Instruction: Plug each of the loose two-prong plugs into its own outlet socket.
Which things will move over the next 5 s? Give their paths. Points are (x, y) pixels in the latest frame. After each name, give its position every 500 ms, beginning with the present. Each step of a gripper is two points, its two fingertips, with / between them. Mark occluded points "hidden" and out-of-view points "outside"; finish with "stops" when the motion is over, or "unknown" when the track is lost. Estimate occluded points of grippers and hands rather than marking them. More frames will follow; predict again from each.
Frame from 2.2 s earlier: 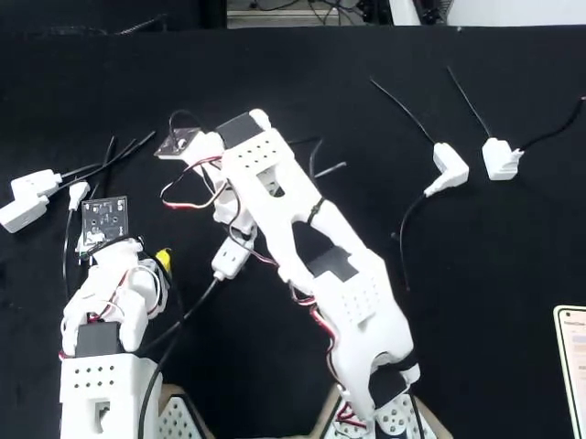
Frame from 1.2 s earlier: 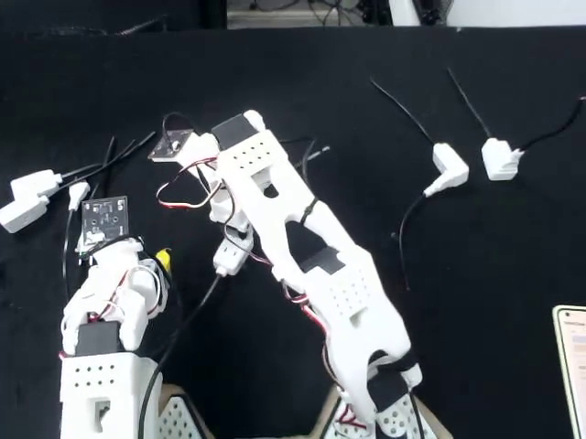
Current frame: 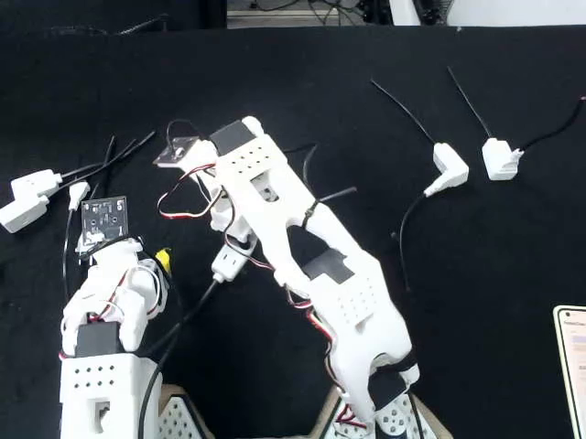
white two-prong plug with black cord: (244, 239) (250, 245) (256, 250) (271, 251) (273, 249) (273, 251) (285, 253) (272, 247) (281, 256) (292, 264) (280, 251)
right gripper: (241, 241)/(252, 231) (246, 247)/(257, 237) (252, 252)/(263, 243) (267, 254)/(278, 245) (269, 253)/(280, 244) (268, 254)/(279, 245) (279, 257)/(290, 248) (269, 256)/(279, 244) (278, 265)/(288, 253) (289, 272)/(299, 260) (277, 260)/(287, 247)

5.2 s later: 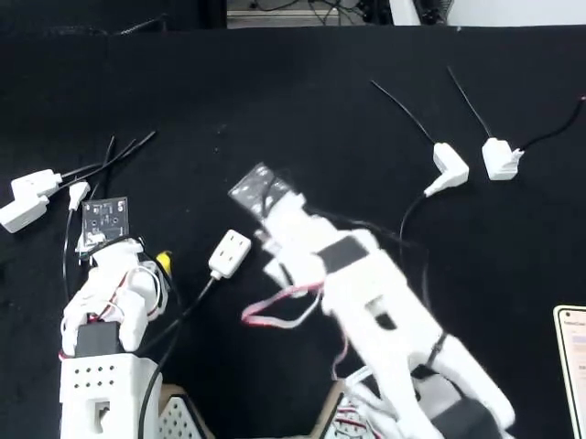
white two-prong plug with black cord: (271, 241) (225, 265) (207, 270) (210, 273) (209, 272) (209, 269) (208, 272) (210, 275) (216, 272) (224, 260) (256, 260)
left gripper: (141, 245)/(168, 252) (127, 237)/(162, 232) (151, 232)/(181, 234) (160, 239)/(191, 240) (158, 238)/(192, 236) (156, 239)/(190, 236) (157, 239)/(190, 236) (163, 241)/(195, 240) (165, 241)/(198, 241) (164, 244)/(196, 244) (156, 245)/(189, 243)
right gripper: (268, 252)/(277, 238) (223, 273)/(232, 261) (205, 278)/(213, 264) (209, 282)/(217, 268) (209, 281)/(217, 267) (209, 279)/(217, 266) (207, 280)/(215, 267) (208, 284)/(217, 270) (210, 280)/(220, 267) (222, 268)/(231, 255) (258, 270)/(266, 256)

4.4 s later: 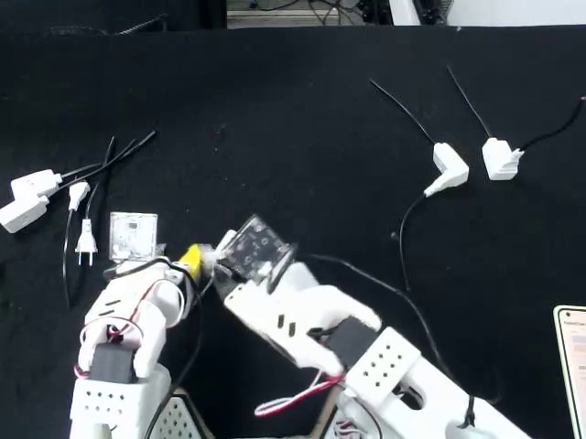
white two-prong plug with black cord: (218, 260) (250, 260) (281, 261) (313, 262) (305, 262) (303, 262) (294, 256) (278, 247) (233, 257) (206, 267) (205, 267)
left gripper: (166, 244)/(198, 244) (158, 245)/(190, 243) (150, 246)/(182, 242) (142, 247)/(175, 241) (142, 247)/(175, 241) (142, 247)/(175, 241) (142, 247)/(175, 241) (142, 247)/(175, 241) (139, 241)/(171, 236) (146, 236)/(177, 236) (153, 236)/(183, 238)
right gripper: (214, 268)/(224, 255) (251, 269)/(259, 256) (287, 271)/(293, 257) (323, 273)/(328, 258) (309, 272)/(316, 259) (305, 272)/(313, 259) (295, 266)/(304, 253) (277, 256)/(286, 243) (232, 266)/(240, 252) (205, 275)/(213, 261) (204, 276)/(212, 262)

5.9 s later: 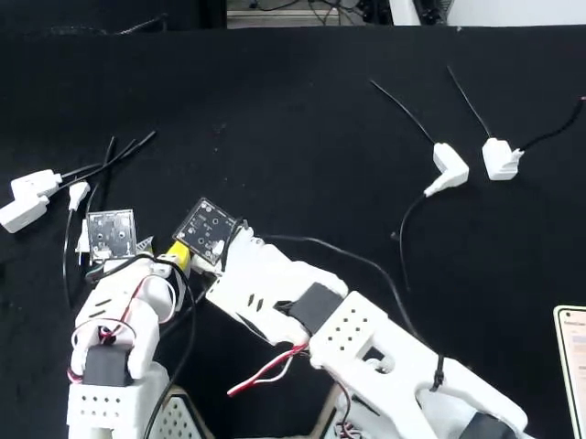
white two-prong plug with black cord: (206, 266) (207, 267) (208, 267) (209, 268) (220, 245) (231, 228) (236, 234) (240, 225) (243, 221) (242, 222) (242, 227)
left gripper: (153, 237)/(184, 238) (155, 239)/(186, 239) (157, 241)/(188, 240) (159, 242)/(190, 241) (143, 249)/(170, 250) (129, 255)/(154, 258) stops
right gripper: (205, 276)/(213, 262) (206, 276)/(214, 262) (206, 276)/(215, 262) (207, 276)/(215, 262) (217, 251)/(226, 239) (227, 232)/(237, 221) (232, 236)/(243, 226) (234, 228)/(245, 217) (237, 223)/(248, 213) (236, 225)/(247, 215) (236, 229)/(247, 219)

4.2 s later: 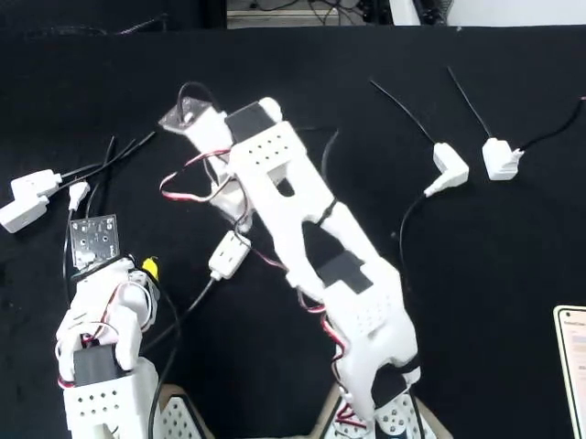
white two-prong plug with black cord: (243, 219) (242, 224) (242, 229) (231, 234) (230, 234) (234, 231) (233, 231) (233, 235) (237, 246) (232, 247) (227, 247)
left gripper: (129, 255)/(154, 258) (129, 255)/(154, 258) (129, 255)/(154, 258) (129, 255)/(154, 258) (129, 255)/(154, 258) (129, 255)/(154, 258) (129, 255)/(154, 258) (129, 255)/(154, 258) (129, 255)/(154, 258) (126, 255)/(150, 258) (108, 256)/(133, 257)
right gripper: (236, 222)/(247, 212) (236, 227)/(247, 217) (236, 231)/(247, 221) (225, 236)/(236, 226) (224, 236)/(235, 226) (229, 233)/(240, 223) (227, 233)/(238, 223) (228, 237)/(239, 227) (233, 249)/(244, 239) (228, 251)/(239, 241) (224, 252)/(235, 241)

